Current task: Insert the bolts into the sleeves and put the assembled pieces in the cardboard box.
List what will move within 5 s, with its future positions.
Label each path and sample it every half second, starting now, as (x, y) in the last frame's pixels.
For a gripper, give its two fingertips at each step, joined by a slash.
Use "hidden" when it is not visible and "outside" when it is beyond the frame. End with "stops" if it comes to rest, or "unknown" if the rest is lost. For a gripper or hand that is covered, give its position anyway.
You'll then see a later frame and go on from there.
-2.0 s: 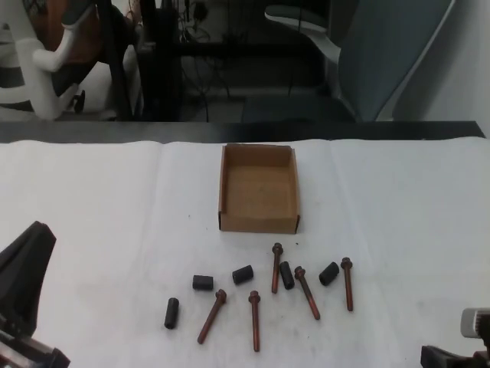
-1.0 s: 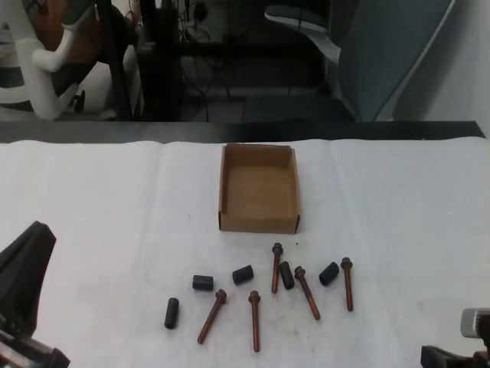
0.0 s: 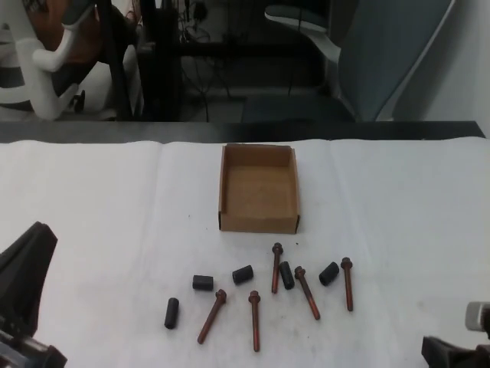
copper-colored bolt: (348, 283) (348, 283) (348, 283) (348, 283) (348, 283) (349, 283) (355, 285) (355, 273) (335, 209) (314, 145) (301, 121)
black sleeve: (171, 313) (171, 313) (171, 313) (171, 313) (171, 313) (171, 313) (171, 313) (178, 304) (218, 259) (257, 214) (277, 191)
left gripper: (40, 225)/(51, 232) (60, 243)/(71, 252) (86, 260)/(97, 268) (100, 264)/(119, 270) (118, 275)/(149, 283) (136, 286)/(174, 295) (148, 297)/(176, 304) (166, 297)/(187, 302) (208, 248)/(228, 256) (250, 200)/(269, 210) (270, 176)/(289, 187)
right gripper: (423, 347)/(429, 340) (406, 301)/(413, 291) (390, 272)/(397, 261) (381, 252)/(389, 241) (361, 265)/(378, 261) (346, 276)/(369, 276) (350, 278)/(367, 277) (349, 266)/(362, 263) (328, 199)/(344, 190) (306, 133)/(326, 117) (292, 107)/(312, 87)

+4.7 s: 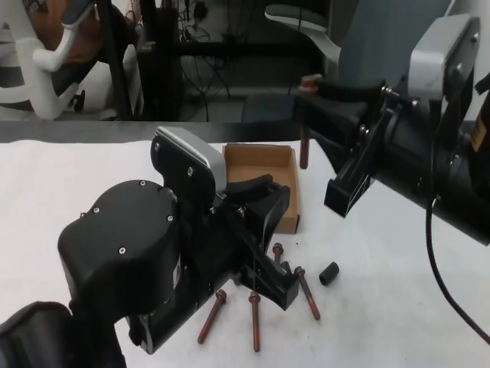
copper-colored bolt: (306, 120) (297, 122) (291, 122) (287, 126) (276, 141) (255, 157) (229, 158) (253, 168) (259, 179) (260, 184) (260, 184)
black sleeve: (273, 195) (280, 188) (284, 182) (284, 180) (277, 168) (255, 149) (225, 148) hidden (253, 195) stops
black sleeve: (329, 274) (329, 274) (329, 274) (329, 274) (329, 274) (329, 274) (329, 274) (329, 274) (329, 274) (336, 287) (351, 290)
left gripper: (267, 180)/(286, 192) (272, 172)/(291, 184) (276, 167)/(295, 178) (277, 163)/(296, 175) (269, 153)/(288, 165) (247, 137)/(264, 151) (223, 142)/(239, 149) (247, 153)/(262, 159) (240, 144)/(265, 154) (208, 166)/(243, 180) (200, 222)/(236, 242)
right gripper: (298, 107)/(318, 87) (288, 108)/(308, 86) (281, 107)/(301, 84) (277, 109)/(298, 87) (270, 122)/(291, 98) (280, 146)/(305, 121) (336, 206)/(366, 196) (333, 268)/(366, 289) (327, 263)/(367, 288) (334, 274)/(356, 290) (345, 274)/(362, 281)

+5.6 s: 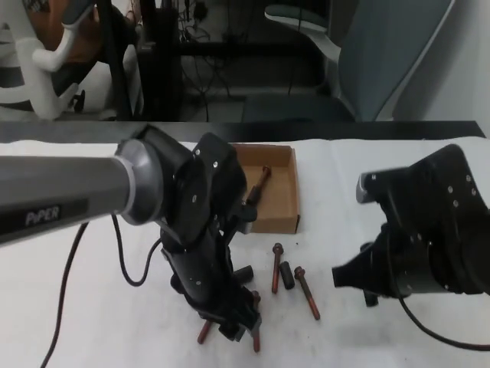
copper-colored bolt: (213, 315) (213, 315) (213, 286) (221, 230) (243, 120) (271, 104) (300, 111) (309, 120) hidden (325, 129) (298, 120)
black sleeve: (370, 291) (377, 333) (374, 339) (367, 314) (353, 226) (333, 196) (313, 181) (311, 172) hidden (323, 121) hidden
left gripper: (199, 297)/(234, 325) (201, 307)/(234, 338) (204, 277)/(227, 295) (213, 217)/(230, 225) (232, 96)/(254, 104) (259, 81)/(281, 89) (289, 91)/(310, 101) (299, 100)/(320, 109) (294, 105)/(334, 125) (234, 178)/(271, 223) (197, 254)/(210, 301)
right gripper: (361, 272)/(375, 268) (367, 314)/(384, 311) (365, 333)/(382, 332) (358, 319)/(376, 316) (342, 237)/(361, 228) (324, 211)/(342, 198) (305, 199)/(322, 182) (304, 191)/(320, 173) (310, 181)/(327, 164) (315, 150)/(333, 135) (288, 118)/(305, 110)

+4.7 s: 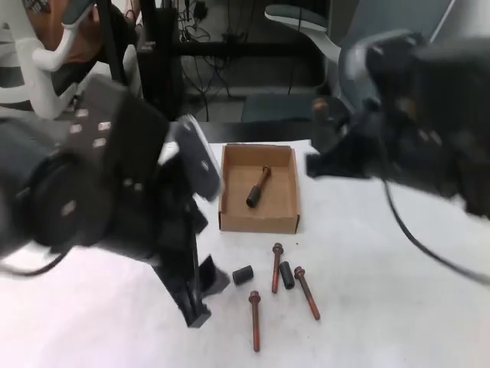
copper-colored bolt: (325, 129) (288, 130) (285, 182) hidden (273, 201) stops
black sleeve: (323, 121) hidden hidden hidden (273, 199) stops
copper-colored bolt: (307, 292) (307, 292) (307, 292) (307, 292) (307, 292) (307, 292) (307, 292) (305, 269) (302, 229) (269, 73) (222, 112)
black sleeve: hidden (203, 282) (202, 280) (203, 279) (203, 279) (214, 208) (218, 103) (217, 92) (218, 138) (240, 215) (234, 180)
left gripper: (196, 226)/(223, 283) (197, 265)/(204, 308) (194, 272)/(197, 308) (197, 271)/(199, 297) (199, 272)/(203, 290) (208, 201)/(215, 217) (208, 101)/(220, 117) (206, 92)/(220, 107) (211, 136)/(224, 149) (231, 215)/(248, 227) (225, 180)/(244, 189)
right gripper: (315, 133)/(335, 118) (278, 126)/(295, 121) (275, 182)/(293, 179) (274, 198)/(294, 199) (264, 175)/(291, 176) (282, 189)/(315, 189) (295, 256)/(324, 250) (292, 260)/(313, 253) (289, 218)/(306, 214) (260, 61)/(276, 53) (210, 100)/(230, 90)

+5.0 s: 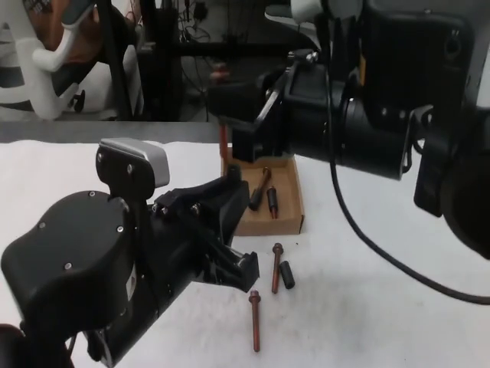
copper-colored bolt: (222, 112) (221, 105) (223, 128) (228, 156) (239, 151) (250, 147) (239, 168) (233, 179) (233, 179) hidden hidden
black sleeve: (234, 180) (221, 167) (225, 166) hidden hidden (254, 140) (241, 162) (234, 173) (234, 173) hidden hidden
black sleeve: (287, 275) (287, 275) (287, 275) (287, 275) (287, 275) (287, 275) hidden hidden (320, 183) (347, 187) (337, 188)
left gripper: (225, 180)/(244, 189) (215, 168)/(234, 175) (217, 166)/(238, 174) (222, 160)/(242, 168) (233, 149)/(253, 156) (244, 138)/(263, 144) (233, 105)/(261, 112) (210, 100)/(244, 113) (190, 218)/(233, 238) (215, 267)/(257, 289) (232, 310)/(260, 318)
right gripper: (210, 100)/(230, 90) (209, 94)/(229, 85) (209, 114)/(230, 103) (219, 159)/(241, 149) (245, 210)/(268, 203) (272, 260)/(295, 257) (287, 283)/(305, 281) (297, 264)/(312, 259) (314, 203)/(331, 193) (337, 211)/(356, 201) (328, 213)/(347, 204)

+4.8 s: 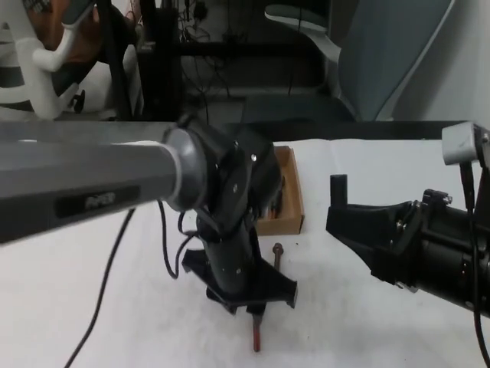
copper-colored bolt: (256, 320) (256, 320) (267, 248) (273, 213) (279, 177) (298, 175) (308, 171) (313, 184) hidden hidden hidden
black sleeve: (338, 195) (335, 178) (336, 205) (331, 246) (325, 287) (308, 258) (308, 232) (308, 238) (303, 239) (301, 230) (299, 221)
left gripper: (224, 304)/(258, 317) (244, 319)/(263, 321) (260, 236)/(277, 241) (265, 202)/(283, 208) (270, 167)/(288, 174) (288, 164)/(307, 172) (298, 160)/(317, 168) (304, 172)/(322, 181) (288, 184)/(311, 200) (256, 185)/(287, 212) (225, 187)/(263, 224)
right gripper: (330, 219)/(348, 210) (326, 204)/(345, 194) (330, 233)/(346, 220) (325, 273)/(341, 256) (320, 314)/(336, 293) (302, 282)/(317, 266) (298, 254)/(315, 242) (299, 259)/(317, 246) (296, 260)/(313, 247) (293, 251)/(310, 238) (291, 242)/(307, 229)

